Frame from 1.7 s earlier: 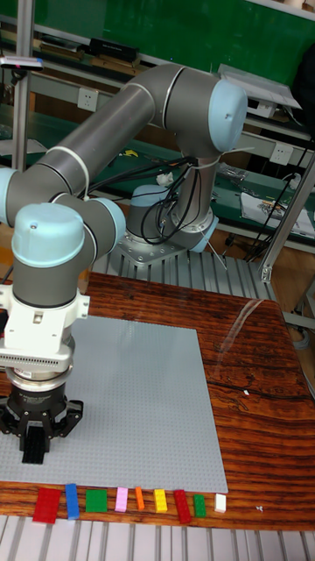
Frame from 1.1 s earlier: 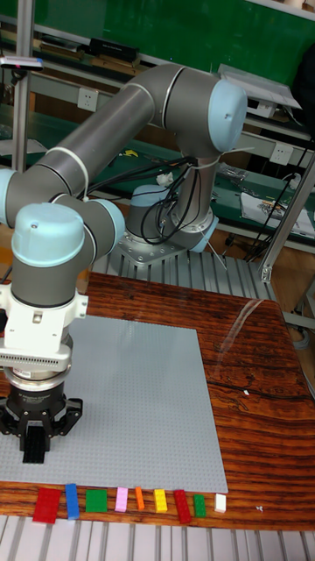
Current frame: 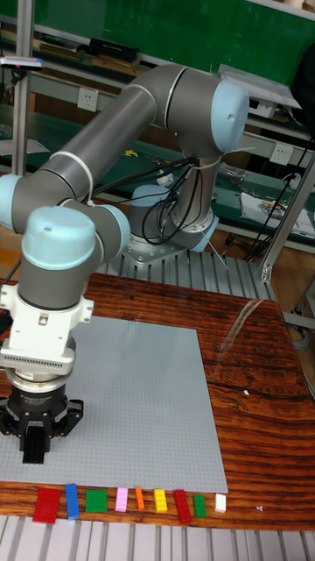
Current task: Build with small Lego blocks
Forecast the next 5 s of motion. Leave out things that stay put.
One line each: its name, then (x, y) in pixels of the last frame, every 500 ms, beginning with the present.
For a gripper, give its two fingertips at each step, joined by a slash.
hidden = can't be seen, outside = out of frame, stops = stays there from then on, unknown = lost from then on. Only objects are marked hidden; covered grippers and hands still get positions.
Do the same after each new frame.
black Lego plate: (34, 445) (29, 447) (28, 448) (29, 448) (29, 447) (26, 443) (23, 442) stops
black robot gripper: (22, 450)/(47, 451) (16, 451)/(41, 454) (15, 452)/(41, 455) (16, 452)/(42, 455) (16, 451)/(42, 454) (14, 448)/(39, 450) (10, 447)/(36, 448) (10, 447)/(37, 448) (11, 447)/(33, 448) (11, 448)/(27, 449) (12, 449)/(23, 450)

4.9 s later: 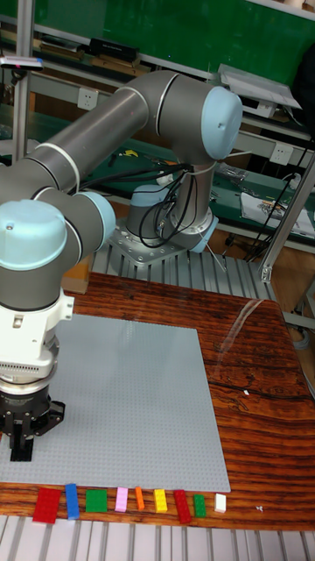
black robot gripper: (12, 449)/(23, 450) (12, 450)/(21, 451) (12, 451)/(19, 452) (12, 453)/(16, 454) (11, 455)/(15, 456) (10, 456)/(15, 457) (10, 456)/(14, 457) (10, 455)/(15, 456) (11, 453)/(15, 454) (12, 450)/(16, 451) (13, 449)/(18, 450)

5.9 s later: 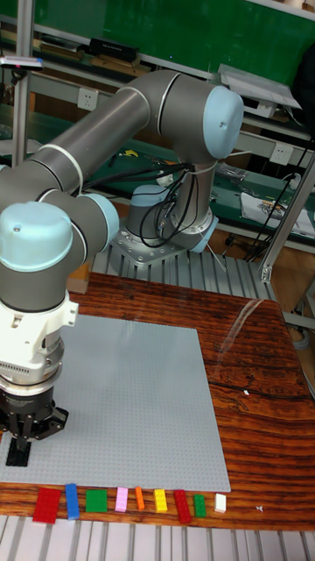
black Lego plate: (20, 448) (19, 447) (18, 446) (18, 446) (18, 446) (18, 446) (17, 445) (14, 445) stops
black robot gripper: (19, 449)/(23, 450) (18, 446)/(22, 447) (16, 444)/(21, 445) (16, 441)/(21, 442) (17, 440)/(21, 441) (18, 438)/(22, 439) (18, 436)/(23, 437) (19, 435)/(23, 436) (19, 437)/(25, 438) (21, 451)/(33, 454) (22, 464)/(39, 469)

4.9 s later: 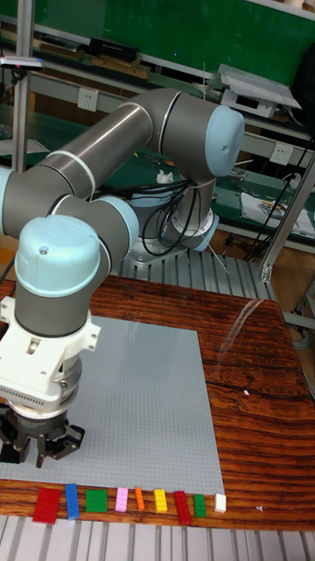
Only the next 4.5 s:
black robot gripper: (22, 462)/(39, 467) (22, 474)/(41, 478) (24, 482)/(44, 485) (26, 488)/(46, 491) (28, 493)/(49, 496) (27, 494)/(45, 496) (25, 489)/(37, 491) (26, 483)/(32, 485) (35, 473)/(41, 475) (44, 463)/(49, 465)

